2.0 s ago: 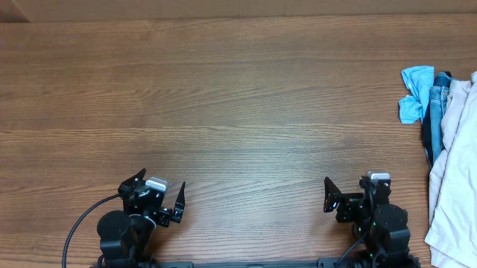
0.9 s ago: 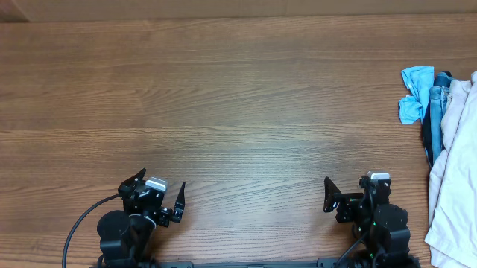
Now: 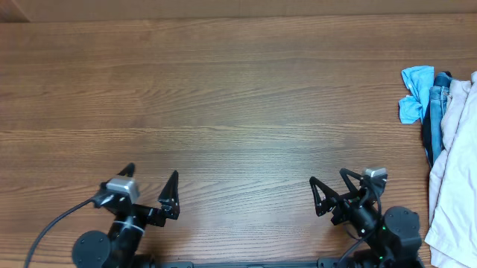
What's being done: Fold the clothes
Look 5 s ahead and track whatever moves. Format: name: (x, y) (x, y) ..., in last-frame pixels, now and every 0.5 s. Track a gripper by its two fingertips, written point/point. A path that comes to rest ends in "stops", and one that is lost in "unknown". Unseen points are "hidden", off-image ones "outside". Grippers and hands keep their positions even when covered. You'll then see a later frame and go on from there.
beige shorts: (458, 173) (458, 173) (458, 173) (458, 173) (450, 162) (407, 154) (335, 154) (309, 154) (307, 154) (281, 149) (202, 132)
robot's left gripper: (135, 165)/(175, 171) (123, 128)/(165, 126) (147, 143)/(182, 139) (142, 141)/(180, 140) (142, 140)/(179, 138) (140, 130)/(178, 129) (109, 116)/(155, 114) (125, 117)/(166, 116) (193, 131)/(219, 137) (188, 130)/(189, 130) (103, 155)/(104, 154)
robot's right gripper: (311, 180)/(340, 171) (314, 145)/(348, 146) (430, 107)/(458, 141) (457, 118)/(474, 144) (459, 135)/(459, 135) (368, 74)/(368, 74) (225, 125)/(226, 124) (240, 122)/(271, 112) (307, 104)/(340, 113) (310, 108)/(343, 118) (301, 115)/(333, 122)

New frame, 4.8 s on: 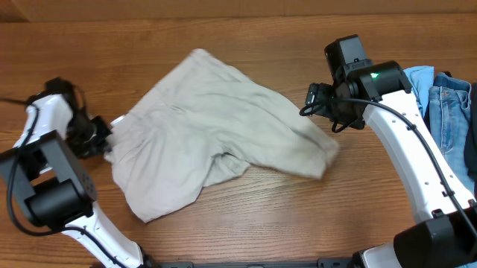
beige shorts: (203, 132) (202, 131) (202, 131) (202, 130) (205, 129) (205, 128) (205, 129) (208, 132) (212, 136) stops
robot's left gripper: (108, 151)/(109, 151) (106, 154)/(108, 152) (105, 155)/(108, 153) (105, 155)/(106, 155) (106, 156)/(110, 153) (107, 154)/(112, 152) (108, 154)/(112, 151) (108, 153)/(113, 150) (109, 152)/(113, 150) (117, 122)/(123, 120) (106, 123)/(118, 120)
robot's right gripper: (309, 109)/(342, 118) (318, 125)/(338, 133) (311, 129)/(328, 137) (329, 108)/(329, 108) (335, 82)/(358, 97) (256, 142)/(280, 146) (241, 162)/(258, 165) (292, 183)/(292, 183) (275, 169)/(307, 168) (260, 170)/(264, 169) (266, 129)/(267, 129)

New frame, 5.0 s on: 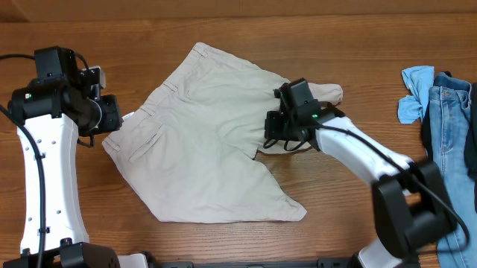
beige shorts: (213, 139) (215, 137) (216, 136) (217, 135) (186, 128) (155, 124) (158, 126) (165, 129) (175, 128) stops
robot's left gripper: (106, 123)/(118, 120) (107, 126)/(118, 123) (130, 109)/(149, 109) (183, 101)/(196, 105) (148, 101)/(148, 101) (112, 119)/(118, 116) (96, 93)/(115, 87) (100, 102)/(117, 96) (101, 106)/(118, 101) (110, 104)/(127, 100) (110, 104)/(127, 100)
robot's right gripper: (266, 129)/(267, 129) (286, 97)/(286, 97) (292, 71)/(305, 78) (292, 91)/(308, 95) (279, 136)/(303, 136) (233, 164)/(254, 162) (217, 169)/(235, 173) (238, 169)/(239, 169) (213, 141)/(233, 139) (233, 151)/(236, 150) (171, 173)/(191, 163)

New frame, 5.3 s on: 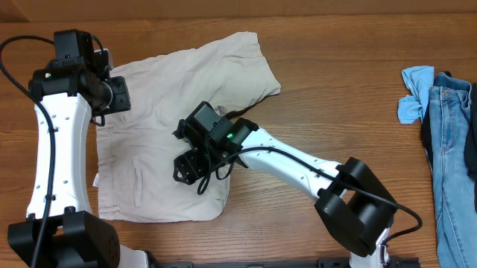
beige shorts: (172, 127) (172, 127) (172, 127) (172, 127) (172, 127) (172, 127) (173, 127) (201, 132) stops
robot's left gripper: (110, 104)/(127, 101) (110, 104)/(127, 100) (110, 104)/(127, 101) (109, 104)/(127, 101) (109, 104)/(127, 100) (108, 104)/(128, 100) (108, 104)/(129, 100) (107, 104)/(129, 99) (111, 127)/(134, 122) (106, 167)/(130, 160) (131, 209)/(158, 191)
robot's right gripper: (177, 178)/(197, 167) (236, 140)/(259, 138) (208, 160)/(208, 160) (189, 158)/(201, 157) (234, 134)/(248, 134) (220, 152)/(234, 147) (238, 160)/(238, 160) (319, 177)/(319, 177) (317, 173)/(320, 173) (316, 171)/(319, 172) (313, 167)/(316, 167)

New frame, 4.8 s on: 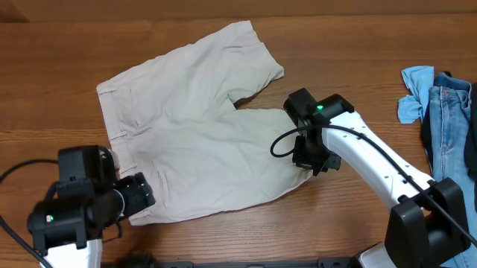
beige shorts: (201, 132) (205, 132) (206, 132) (206, 132) (206, 131) (255, 124) (268, 123) (271, 120) (272, 119) (266, 120) (263, 119)
robot's left gripper: (121, 205)/(150, 189) (141, 192)/(163, 175) (137, 139)/(148, 134) (141, 149)/(156, 144) (143, 151)/(158, 144) (139, 144)/(159, 136) (153, 166)/(178, 154) (172, 185)/(187, 174) (191, 180)/(192, 180) (166, 153)/(167, 153) (164, 155)/(166, 153)
robot's right gripper: (314, 168)/(317, 168) (296, 162)/(331, 168) (262, 84)/(262, 84) (265, 68)/(265, 68) (273, 80)/(274, 80) (347, 84)/(349, 85) (341, 51)/(366, 64) (342, 89)/(370, 104) (341, 97)/(370, 114) (326, 162)/(353, 178) (320, 200)/(342, 219)

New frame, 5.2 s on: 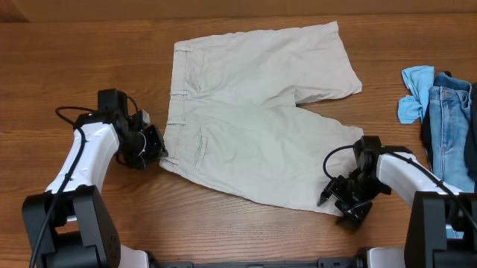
beige shorts: (263, 119) (261, 117) (256, 125) (252, 134) (245, 121) (239, 115) (236, 113) (235, 112) (234, 114) (233, 121) (233, 121)
robot's left gripper: (164, 155)/(166, 153) (165, 157)/(165, 157) (154, 159)/(154, 159) (144, 155)/(144, 155) (147, 123)/(147, 123) (140, 111)/(142, 110) (112, 122)/(136, 106) (186, 108)/(186, 108) (182, 117)/(187, 118) (161, 101)/(170, 101) (185, 133)/(192, 132)
robot's right gripper: (319, 205)/(336, 221) (335, 206)/(336, 206) (353, 193)/(353, 193) (348, 122)/(348, 122) (325, 56)/(325, 56) (296, 72)/(296, 72) (296, 73)/(314, 83) (288, 100)/(288, 100) (302, 130)/(302, 130) (286, 164)/(286, 164) (282, 100)/(283, 100)

